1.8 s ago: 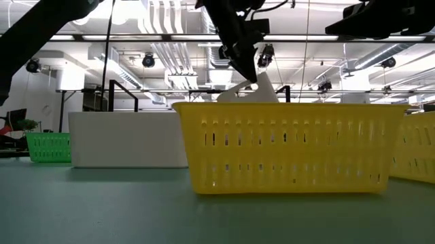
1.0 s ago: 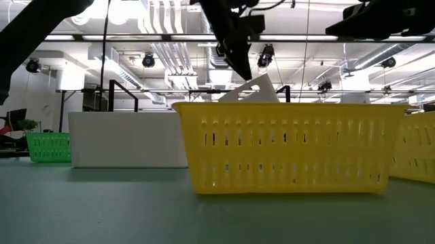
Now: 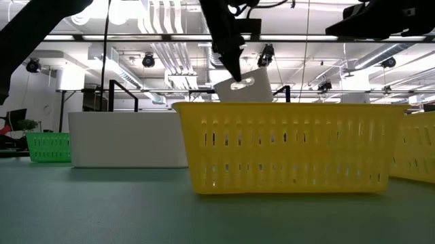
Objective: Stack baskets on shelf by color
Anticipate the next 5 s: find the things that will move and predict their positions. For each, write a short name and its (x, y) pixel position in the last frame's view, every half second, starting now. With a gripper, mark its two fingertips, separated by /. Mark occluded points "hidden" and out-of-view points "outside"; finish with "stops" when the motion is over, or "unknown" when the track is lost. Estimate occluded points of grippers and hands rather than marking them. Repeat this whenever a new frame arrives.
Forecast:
white plastic bin with handle slot: (245, 96) (243, 98) (245, 117) (245, 118) (247, 118) (252, 118) (257, 119) stops
robot's left gripper: (239, 80)/(239, 80) (236, 82)/(236, 82) (239, 83)/(240, 84) (211, 72)/(211, 73) (214, 104)/(214, 104) (230, 97)/(230, 97) (245, 61)/(245, 61) (221, 27)/(221, 27) outside outside (153, 2)/(153, 2)
robot's right gripper: (326, 32)/(326, 32) (326, 32)/(326, 32) (326, 32)/(326, 32) (327, 34)/(327, 34) (327, 36)/(327, 36) (327, 36)/(327, 36) (325, 39)/(325, 39) (310, 43)/(310, 44) (252, 40)/(252, 40) (212, 83)/(212, 83) (216, 106)/(216, 106)

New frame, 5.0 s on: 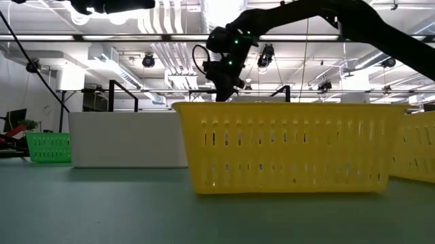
robot's left gripper: (153, 2)/(153, 2) (153, 4)/(153, 4) (153, 3)/(153, 3) (153, 3)/(153, 3) (153, 3)/(153, 3) outside outside outside outside outside outside
robot's right gripper: (216, 106)/(216, 106) (219, 106)/(219, 106) (213, 103)/(214, 103) (220, 107)/(220, 107) (217, 105)/(217, 105) (211, 50)/(211, 50) outside (306, 25)/(306, 25) (411, 66)/(398, 70) outside outside

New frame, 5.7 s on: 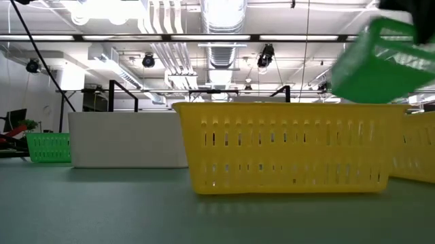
green slotted basket: (386, 62) (285, 41) (222, 62) (199, 94) (202, 110) hidden hidden hidden hidden hidden hidden
robot's left gripper: outside outside outside outside outside outside outside outside outside (47, 95)/(47, 95) (56, 113)/(50, 116)
robot's right gripper: (419, 45)/(419, 45) (296, 24)/(296, 24) (213, 51)/(213, 51) (202, 97)/(202, 97) (204, 113)/(204, 113) (199, 113)/(201, 112) (203, 69)/(203, 69) (215, 1)/(214, 3) outside outside (307, 6)/(303, 8)

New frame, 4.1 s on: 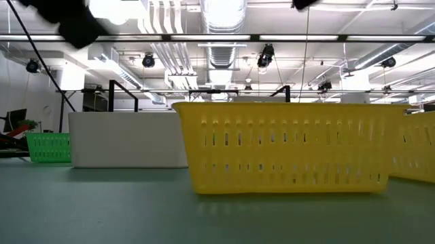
green slotted basket: (56, 147) (56, 147) (56, 147) (56, 147) (56, 147) (38, 128) (83, 65) (174, 25) (196, 66) (201, 97) (200, 102)
robot's left gripper: (118, 26)/(118, 26) (47, 100)/(47, 100) (57, 116)/(51, 121) (64, 132)/(60, 141) (61, 141)/(59, 146) (46, 129)/(46, 129) (19, 6)/(19, 6) outside (201, 52)/(201, 52) (203, 93)/(203, 93) (203, 98)/(203, 98)
robot's right gripper: outside outside (307, 6)/(303, 9) (312, 23)/(308, 25) (313, 26)/(309, 28) (314, 27)/(310, 28) (319, 34)/(315, 36) outside/(331, 1) outside outside outside

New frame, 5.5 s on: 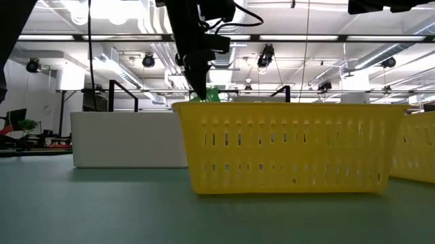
green slotted basket: (201, 109) (200, 110) (200, 110) (200, 110) (194, 98) (195, 112) hidden hidden hidden hidden hidden
robot's left gripper: (203, 99)/(203, 99) (208, 82)/(209, 82) (202, 94)/(203, 94) (204, 99)/(204, 100) (199, 87)/(199, 87) (202, 101)/(202, 101) (201, 97)/(202, 98) (174, 98)/(172, 98) (169, 114)/(168, 114) (181, 107)/(181, 107) (217, 28)/(217, 26)
robot's right gripper: outside outside outside outside outside outside outside outside outside (349, 1)/(345, 2) (347, 8)/(343, 9)

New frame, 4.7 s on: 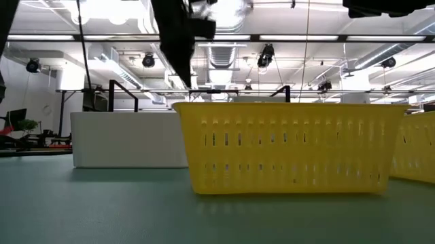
yellow slotted basket: (290, 147) (290, 147) (290, 147) (290, 147) (290, 147) (290, 147) (256, 147) (215, 147) (181, 146) stops
robot's left gripper: (189, 90)/(189, 90) outside outside outside outside (254, 16)/outside (250, 97)/(248, 77) (136, 111)/(128, 110) (175, 18)/(172, 7) (215, 48)/(222, 39) (227, 78)/(238, 69)
robot's right gripper: (349, 1)/(345, 2) (342, 8)/(339, 9) outside/(318, 2) outside/(321, 4) (397, 31)/(377, 41) (414, 43)/(367, 55) (430, 30)/(379, 46) (429, 28)/(379, 44) outside/(396, 41) (385, 9)/(356, 13) outside

